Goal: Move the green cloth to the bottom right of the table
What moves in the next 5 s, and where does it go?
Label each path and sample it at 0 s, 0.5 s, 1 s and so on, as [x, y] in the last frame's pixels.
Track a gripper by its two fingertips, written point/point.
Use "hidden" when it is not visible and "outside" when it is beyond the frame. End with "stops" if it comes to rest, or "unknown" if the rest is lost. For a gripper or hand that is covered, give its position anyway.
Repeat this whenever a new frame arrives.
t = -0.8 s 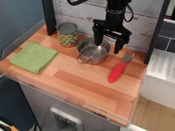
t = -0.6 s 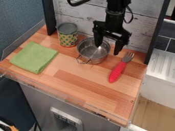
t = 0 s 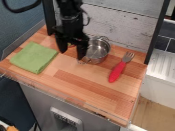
green cloth: [34, 57] [34, 57] [34, 57] [34, 58] [37, 62] [43, 70] [48, 71] [49, 72] [50, 72] [67, 75] [83, 77]
black robot gripper: [63, 53]/[80, 60] [31, 50]/[46, 57] [25, 54]/[39, 60] [24, 58]/[38, 64] [33, 64]/[48, 70] [52, 72]/[68, 78] [57, 75]/[74, 82] [48, 74]/[64, 80] [39, 72]/[54, 78] [56, 75]/[73, 81] [72, 75]/[89, 83]

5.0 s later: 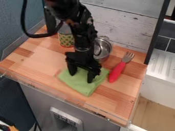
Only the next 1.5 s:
green cloth: [83, 77] [87, 80] [88, 86] [85, 89]
black robot gripper: [72, 75]/[89, 83] [77, 79]/[95, 86] [77, 85]/[95, 92] [75, 83]/[94, 91]

